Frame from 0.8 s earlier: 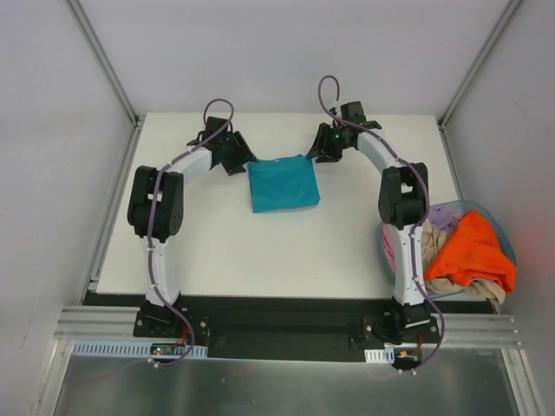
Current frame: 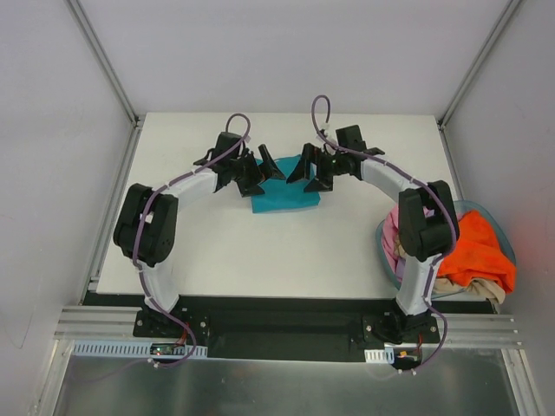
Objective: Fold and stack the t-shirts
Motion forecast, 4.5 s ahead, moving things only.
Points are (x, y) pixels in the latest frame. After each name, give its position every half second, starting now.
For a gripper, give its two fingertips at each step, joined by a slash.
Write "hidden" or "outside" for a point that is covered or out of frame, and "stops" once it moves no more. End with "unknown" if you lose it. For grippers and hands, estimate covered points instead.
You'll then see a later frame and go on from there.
teal folded t-shirt: (283, 184) (283, 186) (281, 186) (281, 186) (254, 194) (214, 213) (179, 227) (163, 226) (159, 225) (154, 225)
robot's left gripper: (265, 190)/(285, 176) (263, 201)/(283, 187) (243, 186)/(267, 175) (244, 199)/(261, 194) (235, 191)/(235, 191) (171, 232)/(172, 232) (143, 235)/(144, 235) (123, 228)/(125, 229) (97, 214)/(129, 213) (189, 195)/(221, 189)
robot's right gripper: (288, 181)/(304, 189) (291, 190)/(307, 200) (304, 181)/(323, 184) (320, 201)/(343, 202) (331, 203)/(356, 203) (331, 206)/(356, 206) (333, 203)/(358, 203) (338, 202)/(364, 204) (342, 201)/(368, 202) (345, 205)/(371, 207)

